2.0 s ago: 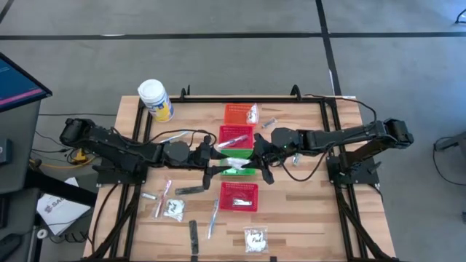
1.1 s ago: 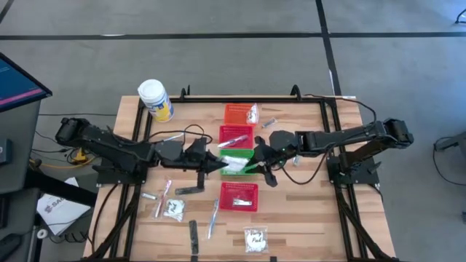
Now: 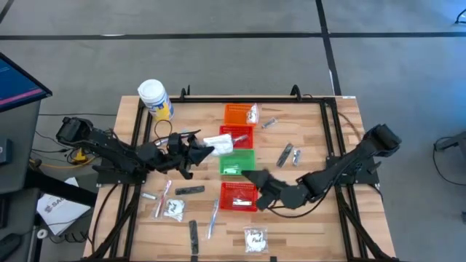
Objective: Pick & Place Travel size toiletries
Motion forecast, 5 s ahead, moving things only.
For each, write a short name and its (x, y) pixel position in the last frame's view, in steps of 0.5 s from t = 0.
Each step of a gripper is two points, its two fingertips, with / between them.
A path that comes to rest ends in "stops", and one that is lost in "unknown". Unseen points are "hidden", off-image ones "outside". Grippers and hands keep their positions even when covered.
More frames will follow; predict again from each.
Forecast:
clear packet of white cotton toiletries: (218, 145) (220, 146) (220, 147) (219, 148) (218, 146) (218, 147) (219, 148) (220, 153) (228, 158) (239, 135) (242, 132)
robot's left gripper: (214, 147)/(214, 148) (215, 148)/(215, 148) (215, 150)/(215, 150) (214, 151)/(214, 151) (215, 151)/(214, 151) (215, 151)/(214, 152) (215, 152)/(214, 153) (210, 149)/(207, 157) stops
robot's right gripper: (242, 173)/(241, 172) (228, 169)/(228, 169) (221, 169)/(221, 169) (222, 170)/(220, 168) (222, 153)/(221, 150) (222, 152)/(222, 152) (223, 155)/(223, 155) (227, 159)/(227, 159) (237, 160)/(237, 160) (252, 133)/(252, 133) (256, 130)/(256, 130)

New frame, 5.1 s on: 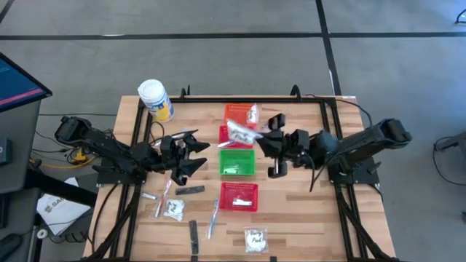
clear packet of white cotton toiletries: (242, 133) (218, 140) (203, 146) (200, 150) (197, 154) (196, 157) (199, 161) (208, 163) (224, 171) (231, 175) (232, 173)
robot's left gripper: (209, 145)/(206, 159) (209, 150)/(205, 165) (210, 154)/(205, 169) (209, 154)/(204, 170) (209, 154)/(204, 170) (207, 163)/(205, 168) (207, 167)/(206, 168) (208, 168)/(207, 168) (230, 177)/(230, 178) (227, 176)/(226, 177) (225, 175)/(225, 176)
robot's right gripper: (253, 135)/(253, 135) (228, 140)/(228, 140) (216, 147)/(216, 147) (209, 154)/(209, 154) (208, 156)/(208, 156) (209, 157)/(209, 157) (209, 167)/(208, 162) (231, 165)/(230, 156) (249, 159)/(249, 151) (241, 172)/(241, 161) (240, 172)/(240, 160)

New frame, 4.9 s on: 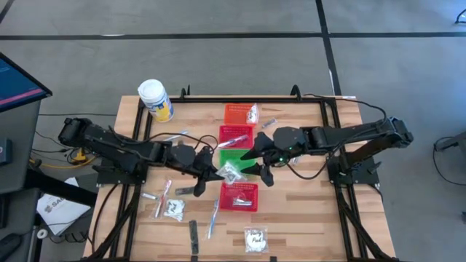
clear packet of white cotton toiletries: (232, 173) (232, 170) (232, 170) (233, 158) (234, 146) (236, 134) (241, 124) (246, 115) (250, 108) (249, 114) hidden
robot's left gripper: (224, 176)/(224, 177) (226, 174)/(226, 175) (226, 173)/(226, 174) (226, 172)/(226, 174) (227, 164)/(227, 170) (224, 158)/(226, 168) stops
robot's right gripper: (240, 171)/(240, 160) (236, 169)/(237, 158) (232, 168)/(233, 159) (233, 167)/(233, 163) (235, 160)/(235, 160) (241, 130)/(241, 130) (252, 95)/(252, 95) (245, 96)/(245, 96) (248, 99)/(248, 99) (247, 110)/(247, 110) (251, 112)/(251, 112)

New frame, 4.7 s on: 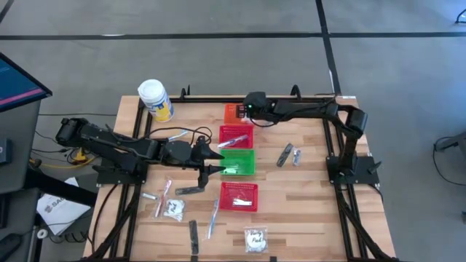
robot's right gripper: (248, 111)/(248, 111) (251, 114)/(251, 114) (248, 115)/(250, 115) (247, 116)/(250, 116) (248, 112)/(253, 112) (254, 106)/(258, 105) (261, 122)/(265, 119) (266, 142)/(269, 137) (273, 157)/(275, 151) (282, 161)/(284, 155) (293, 154)/(297, 150)

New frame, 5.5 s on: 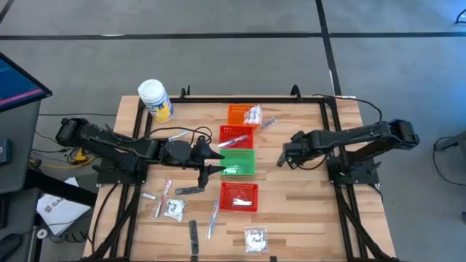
robot's right gripper: (301, 153)/(306, 150) (283, 127)/(286, 123) (275, 120)/(275, 115) (270, 121)/(269, 116) (270, 120)/(270, 120) (270, 122)/(270, 122) (271, 124)/(271, 124) (281, 128)/(281, 128) (292, 132)/(292, 132) (283, 133)/(283, 132) (286, 141)/(286, 133)

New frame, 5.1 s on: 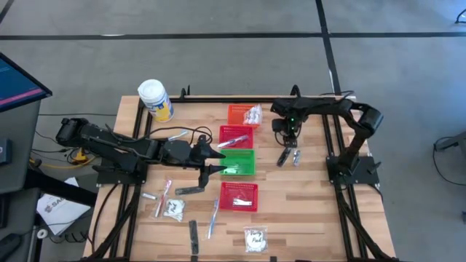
robot's right gripper: (286, 142)/(286, 134) (286, 140)/(286, 131) (287, 129)/(288, 120) (285, 131)/(286, 122) (283, 130)/(284, 122) (285, 135)/(286, 126) (286, 136)/(286, 128) (287, 132)/(287, 130) (288, 136)/(288, 133) (282, 140)/(282, 138) (269, 151)/(269, 149)

